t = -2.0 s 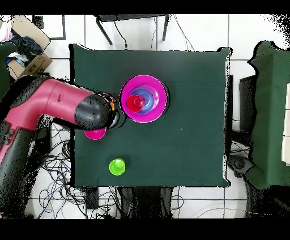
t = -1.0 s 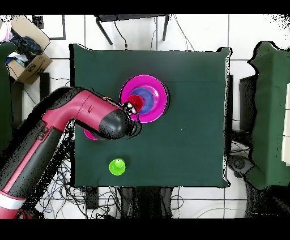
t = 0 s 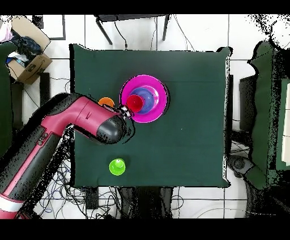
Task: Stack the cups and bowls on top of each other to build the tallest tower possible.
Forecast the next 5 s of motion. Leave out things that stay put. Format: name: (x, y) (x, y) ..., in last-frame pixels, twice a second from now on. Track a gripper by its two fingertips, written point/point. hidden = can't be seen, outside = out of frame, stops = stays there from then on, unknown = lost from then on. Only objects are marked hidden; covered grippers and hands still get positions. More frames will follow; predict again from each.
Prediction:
gripper: (116, 114)/(124, 109) (114, 112)/(123, 108) (112, 108)/(121, 104) (108, 106)/(117, 102) (108, 107)/(116, 103) (107, 110)/(115, 107) (106, 114)/(114, 111) (103, 118)/(111, 114) (99, 121)/(107, 117) (101, 122)/(109, 119) (102, 123)/(109, 120)

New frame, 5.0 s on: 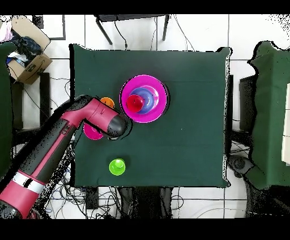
small pink bowl: (95, 129) (95, 129) (95, 129) (95, 129) (95, 129) (93, 131) (93, 133) (97, 139) (108, 130) (126, 111) (125, 107)
gripper: (102, 124)/(109, 121) (102, 126)/(109, 123) (100, 129)/(108, 126) (98, 130)/(106, 127) (98, 130)/(106, 127) (101, 129)/(101, 129) (101, 128)/(101, 128) (106, 135)/(106, 135) (120, 125)/(120, 125) (138, 106)/(138, 106) (137, 101)/(137, 101)

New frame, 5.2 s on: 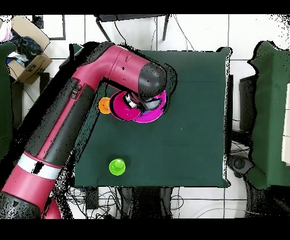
small pink bowl: (125, 106) (128, 98) (131, 97) (133, 97) (135, 97) (137, 98) (140, 99) (141, 99) (135, 101) (132, 102) (133, 102)
gripper: (136, 100)/(136, 100) (138, 91)/(138, 91) (141, 90)/(141, 90) (141, 90)/(141, 90) (142, 88)/(142, 88) (145, 91)/(145, 91) (148, 92)/(148, 92) (148, 92)/(148, 92) (144, 97)/(150, 90) (140, 99)/(146, 91) (142, 99)/(148, 91)

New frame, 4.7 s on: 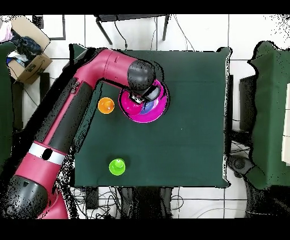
small pink bowl: (132, 102) (133, 102) (138, 103) (149, 101) (156, 99) stops
gripper: (140, 99)/(146, 91) (143, 99)/(149, 91) (145, 99)/(151, 91) (145, 101)/(151, 93) (142, 102)/(148, 93) (140, 102)/(147, 93) (137, 108)/(144, 100) (134, 119)/(141, 111) (134, 121)/(141, 114) (134, 121)/(141, 114) (132, 125)/(140, 118)

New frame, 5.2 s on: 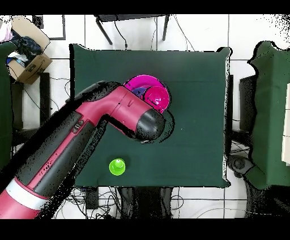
gripper: (133, 127)/(141, 120) (138, 133)/(145, 127) (137, 139)/(145, 133) (128, 138)/(135, 133) (125, 142)/(132, 136) (128, 149)/(135, 144) (129, 153)/(136, 147) (125, 154)/(133, 149) (123, 155)/(131, 150) stops

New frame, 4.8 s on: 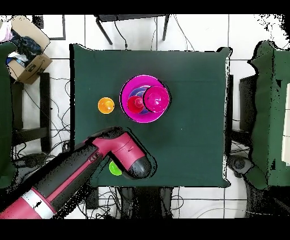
gripper: (123, 154)/(130, 149) (119, 155)/(126, 150) (118, 158)/(125, 153) (118, 156)/(125, 151) (117, 156)/(124, 151) (118, 157)/(125, 151) (120, 158)/(127, 152) (122, 161)/(129, 155) stops

